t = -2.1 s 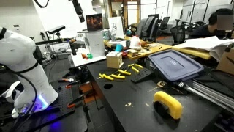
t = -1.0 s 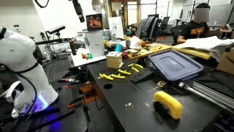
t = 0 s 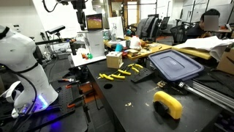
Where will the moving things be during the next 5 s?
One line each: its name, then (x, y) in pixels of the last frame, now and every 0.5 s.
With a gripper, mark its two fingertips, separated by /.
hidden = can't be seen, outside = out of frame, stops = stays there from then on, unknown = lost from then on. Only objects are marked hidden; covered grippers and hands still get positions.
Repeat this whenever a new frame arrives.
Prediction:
gripper: (84, 30)/(85, 27) (99, 37)/(100, 33) (117, 45)/(117, 41) (128, 51)/(127, 48) (127, 54)/(125, 51) (121, 61)/(121, 58) (122, 62)/(121, 58) (127, 67)/(126, 63) (123, 73)/(123, 68) (122, 71)/(121, 67) (121, 72)/(121, 67)

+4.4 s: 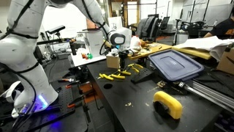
gripper: (122, 71)/(121, 67) (121, 72)/(120, 67) (122, 71)/(121, 66) (122, 73)/(122, 68) (124, 73)/(123, 69) (125, 73)/(121, 69) (123, 72)/(121, 68) (120, 73)/(121, 68) (124, 75)/(125, 69) (124, 76)/(125, 72) (125, 75)/(125, 73)

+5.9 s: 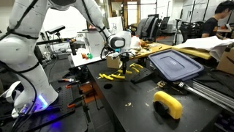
yellow T-handle hex key: (125, 72) (124, 64) (123, 57) (121, 50) (121, 45) (119, 43) (117, 42) (116, 40) (115, 41) (115, 43) (115, 45)
yellow T-handle hex key: (135, 70) (139, 71) (142, 72) stops
gripper: (124, 75)/(124, 73) (126, 67)/(126, 66) (122, 60)/(121, 60) (120, 53)/(119, 53) (122, 46)/(121, 48) (121, 45)/(119, 47) (118, 41)/(117, 44) (117, 38)/(116, 41) (118, 40)/(117, 43) (119, 42)/(118, 46) (118, 42)/(117, 45)

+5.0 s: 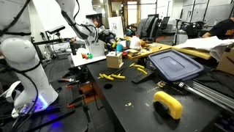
yellow T-handle hex key: (115, 45) (114, 48) (114, 51) (115, 55) stops
gripper: (118, 42)/(117, 45) (117, 44)/(115, 47) (115, 50)/(114, 53) (116, 48)/(114, 55) (114, 42)/(109, 49) (103, 34)/(96, 39) (102, 32)/(96, 35) (111, 41)/(107, 40) (126, 54)/(125, 50) (133, 58)/(135, 52) (139, 59)/(143, 53)

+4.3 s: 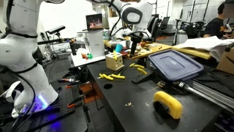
gripper: (131, 58)/(132, 52) (138, 58)/(142, 52) (137, 63)/(141, 57) (136, 66)/(141, 60) (133, 69)/(138, 63) (132, 71)/(138, 65) (135, 70)/(140, 65) (139, 73)/(144, 67) (141, 74)/(145, 69) (142, 75)/(146, 69) (141, 76)/(145, 71)

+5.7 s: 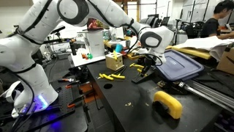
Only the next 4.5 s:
yellow T-handle hex key: (141, 73) (138, 70) (135, 68) (132, 66) (132, 66) (133, 66) (135, 67) (137, 68) (139, 69) (139, 69)
gripper: (142, 77)/(143, 76) (141, 74)/(141, 73) (137, 69)/(137, 68) (134, 68)/(134, 67) (133, 69)/(134, 68) (135, 68)/(135, 68) (137, 69)/(137, 68) (140, 71)/(140, 70) stops

